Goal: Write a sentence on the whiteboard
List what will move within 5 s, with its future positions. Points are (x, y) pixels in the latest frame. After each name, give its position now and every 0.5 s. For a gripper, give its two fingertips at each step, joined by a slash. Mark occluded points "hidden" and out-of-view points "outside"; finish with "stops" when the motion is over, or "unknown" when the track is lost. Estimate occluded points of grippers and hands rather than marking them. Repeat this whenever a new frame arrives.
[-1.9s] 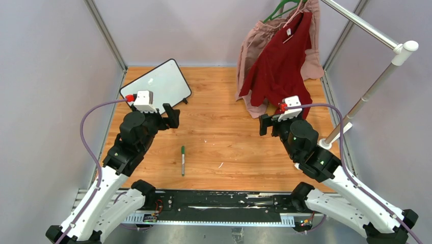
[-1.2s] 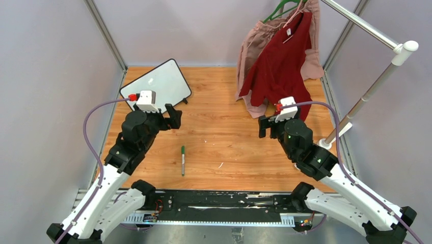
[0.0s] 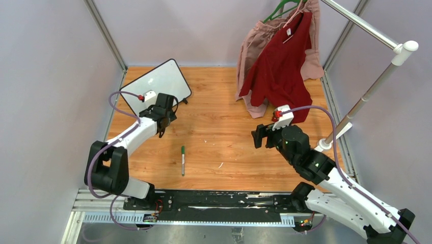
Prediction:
black-framed whiteboard: (156, 88) (156, 88) (156, 88) (156, 88) (156, 88) (156, 88) (156, 88) (169, 88) (182, 92) (192, 98) (196, 100)
robot's left gripper: (153, 125)/(167, 116) (155, 124)/(166, 117) (158, 121)/(165, 116) (157, 121)/(163, 117) (159, 121)/(163, 117) (158, 120)/(161, 118) (159, 120)/(161, 118) (168, 118)/(170, 117) (179, 122)/(181, 121) (187, 126)/(189, 125) (190, 128)/(192, 127)

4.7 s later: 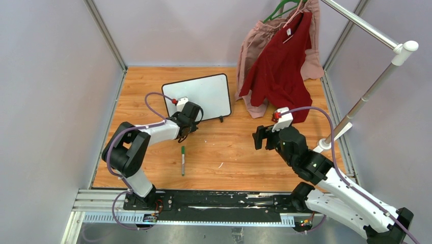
robot's left gripper: (189, 127)/(191, 126) (190, 128)/(192, 127) (185, 128)/(196, 124) (167, 119)/(183, 116) (154, 134)/(162, 128) (158, 124)/(158, 124) (164, 121)/(164, 121) (168, 121)/(169, 121) (171, 119)/(171, 119) (175, 118)/(175, 118) (177, 119)/(177, 119)
robot's right gripper: (254, 133)/(272, 128) (253, 133)/(271, 129) (253, 134)/(271, 129) (244, 135)/(261, 129) (246, 133)/(263, 128) (250, 134)/(268, 129) (250, 135)/(268, 130) (250, 135)/(268, 130) (250, 135)/(268, 130) (251, 135)/(268, 130) (246, 133)/(264, 129)

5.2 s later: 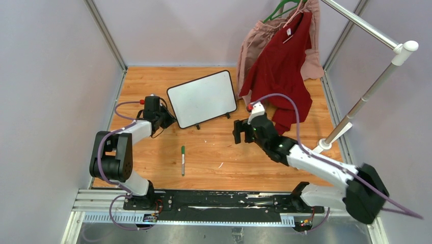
robot's left gripper: (177, 119)/(177, 119) (176, 119)/(176, 119) (176, 120)/(176, 120) (176, 120)/(176, 120) (177, 121)/(177, 121) (169, 115)/(169, 115) (169, 116)/(170, 115) (176, 118)/(177, 117) (176, 115)/(176, 115) (179, 114)/(179, 114) (162, 118)/(169, 112)
robot's right gripper: (233, 131)/(251, 126) (223, 117)/(237, 114) (224, 115)/(232, 113) (225, 117)/(229, 115) (226, 116)/(228, 115) (226, 116)/(228, 115) (226, 116)/(229, 115) (226, 116)/(229, 115) (227, 116)/(229, 115) (227, 116)/(229, 115) (228, 118)/(233, 116)

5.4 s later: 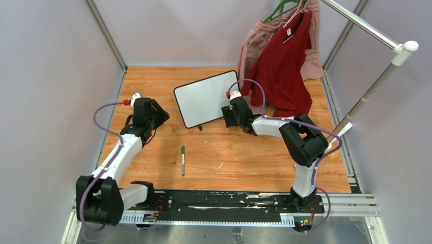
black-framed whiteboard: (208, 99) (208, 99) (208, 99) (208, 99) (210, 98) (209, 103) (203, 109) (210, 108) stops
robot's left gripper: (157, 120)/(167, 113) (157, 122)/(168, 115) (154, 124)/(165, 119) (154, 128)/(165, 123) (154, 129)/(166, 124) (155, 129)/(166, 124) (156, 129)/(167, 125) (156, 130)/(168, 125) (157, 130)/(168, 125) (151, 129)/(164, 124) (135, 136)/(148, 128)
robot's right gripper: (226, 120)/(238, 116) (228, 114)/(239, 111) (227, 121)/(237, 118) (229, 119)/(233, 117) (231, 120)/(233, 119) (230, 125)/(232, 124) (224, 133)/(226, 132) (230, 131)/(233, 131) (227, 132)/(239, 129) (215, 145)/(227, 140) (184, 155)/(195, 151)

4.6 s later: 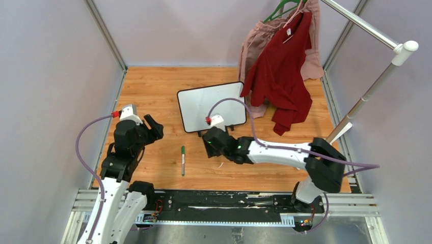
white marker pen: (183, 161) (183, 161) (183, 161) (189, 161) (203, 163) (213, 163) (222, 164) (228, 161) (230, 157) (233, 152) (228, 152)
green marker cap: (183, 150) hidden hidden hidden hidden hidden hidden hidden hidden (227, 140) (222, 140)
robot's left gripper: (148, 130)/(162, 125) (133, 137)/(147, 129) (131, 137)/(145, 128) (133, 136)/(146, 128) (139, 134)/(152, 127) (145, 133)/(158, 127) (146, 132)/(159, 127) (149, 132)/(162, 127) (167, 129)/(179, 128) (201, 129)/(212, 134) (215, 130)/(222, 135)
robot's right gripper: (207, 148)/(219, 143) (182, 157)/(193, 152) (181, 162)/(192, 157) (186, 161)/(190, 159) (213, 163)/(214, 163) (227, 163)/(227, 163) (225, 166)/(230, 162) (228, 166)/(228, 165) (233, 158)/(233, 158) (234, 152)/(234, 152) (228, 152)/(228, 152)

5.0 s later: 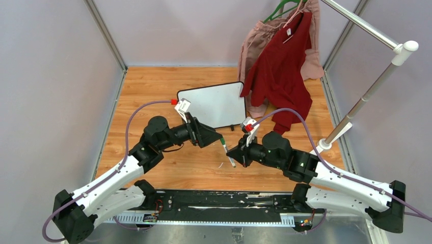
white marker pen: (227, 152) (225, 151) (223, 150) (220, 150) (217, 150) (219, 152) (238, 153) (256, 153) (260, 154) stops
green marker cap: (222, 140) (220, 139) (218, 137) (214, 137) (210, 137) (207, 139) (204, 146) (202, 154) (206, 158) (212, 160) (213, 160)
robot's left gripper: (215, 131)/(222, 135) (219, 133)/(222, 137) (221, 136)/(222, 137) (217, 136)/(217, 136) (211, 135)/(211, 135) (209, 136)/(209, 136) (201, 124)/(201, 124) (204, 144)/(205, 145) (209, 160)/(210, 160) (213, 158)/(214, 158) (212, 158)/(217, 158)
robot's right gripper: (227, 152)/(228, 152) (224, 150)/(224, 150) (223, 151)/(223, 150) (216, 153)/(224, 143) (207, 149)/(210, 145) (209, 151)/(209, 151) (218, 155)/(219, 155) (252, 148)/(253, 148) (256, 151)/(257, 151) stops

